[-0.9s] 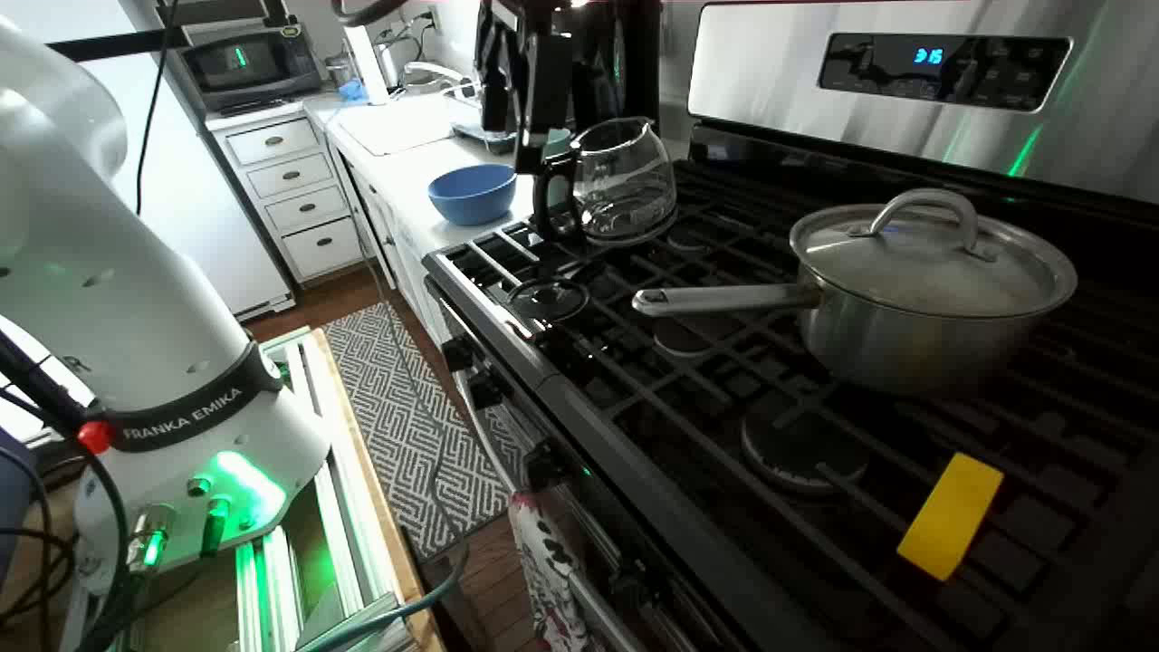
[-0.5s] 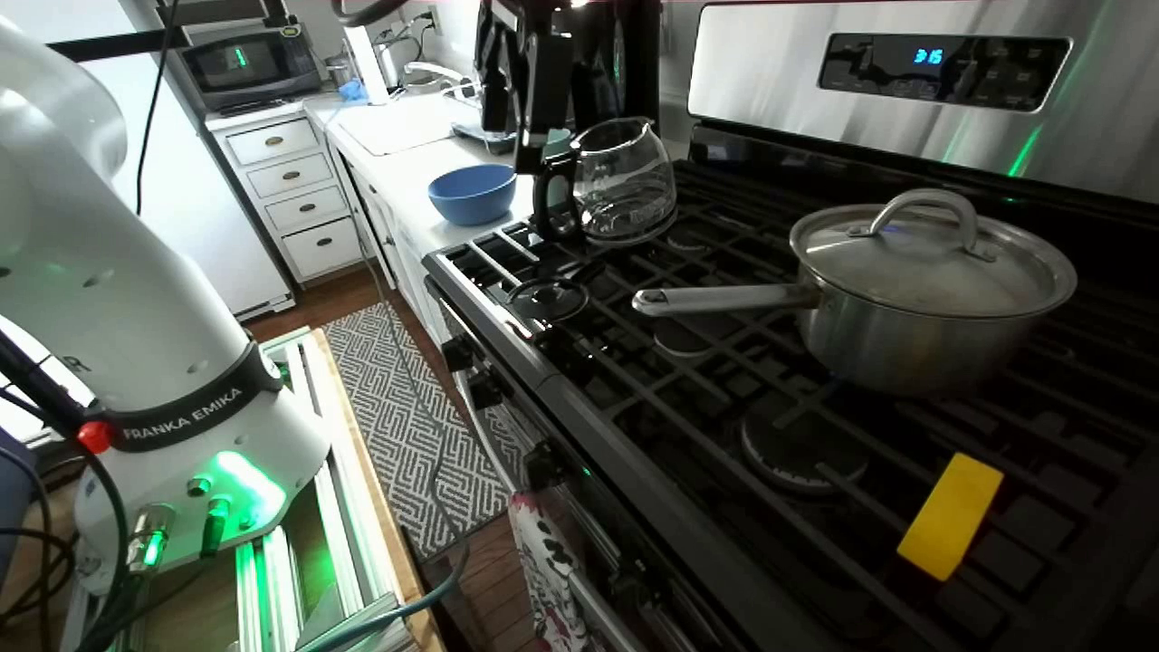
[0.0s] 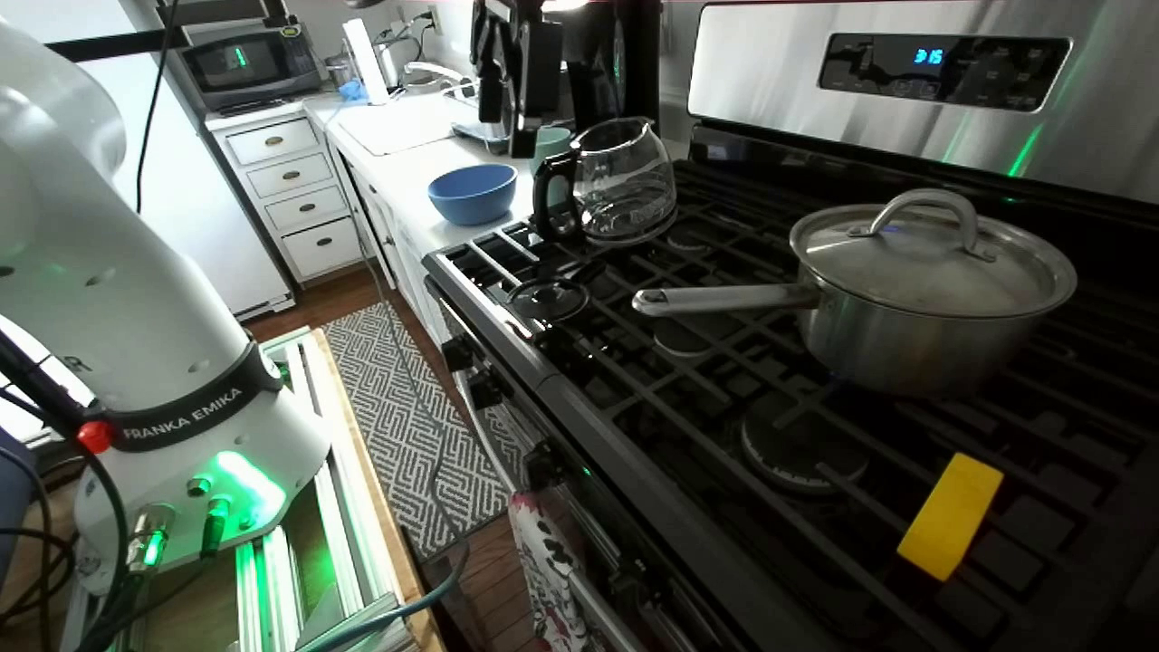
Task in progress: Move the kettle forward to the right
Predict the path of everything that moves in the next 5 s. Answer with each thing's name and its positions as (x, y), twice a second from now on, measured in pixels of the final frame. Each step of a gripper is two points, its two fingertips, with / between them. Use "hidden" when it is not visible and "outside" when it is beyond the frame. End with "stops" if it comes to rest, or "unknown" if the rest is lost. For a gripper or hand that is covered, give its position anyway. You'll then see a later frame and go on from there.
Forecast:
glass kettle with black handle: (610, 183) (610, 183) (610, 183) (610, 183) (610, 183) (610, 183) (609, 181) (609, 175) (625, 164) (652, 156) (709, 148)
gripper: (522, 156)/(493, 125) (512, 115)/(491, 94) (544, 131)/(528, 117) (568, 157)/(553, 140) (571, 159)/(553, 144) (568, 174)/(556, 162) (567, 177)/(561, 170) (568, 167)/(560, 162) (584, 155)/(578, 149) (602, 136)/(597, 130) (659, 115)/(651, 108)

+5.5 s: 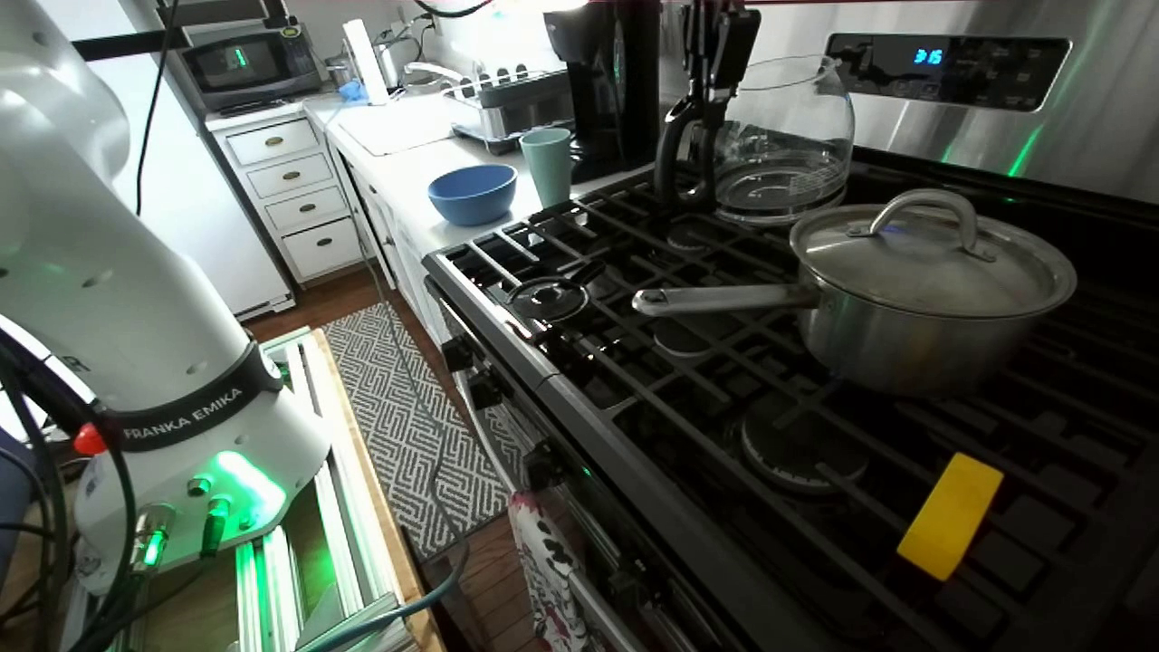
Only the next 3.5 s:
glass kettle with black handle: (762, 141) (774, 158) (786, 174) (803, 175) (810, 178) stops
gripper: (713, 127)/(702, 120) (747, 129)/(735, 124) (744, 158)/(733, 152) (764, 161)/(752, 154) (771, 159)/(760, 153) (779, 160)/(767, 155) (788, 154)/(763, 143) (777, 111)/(743, 100)

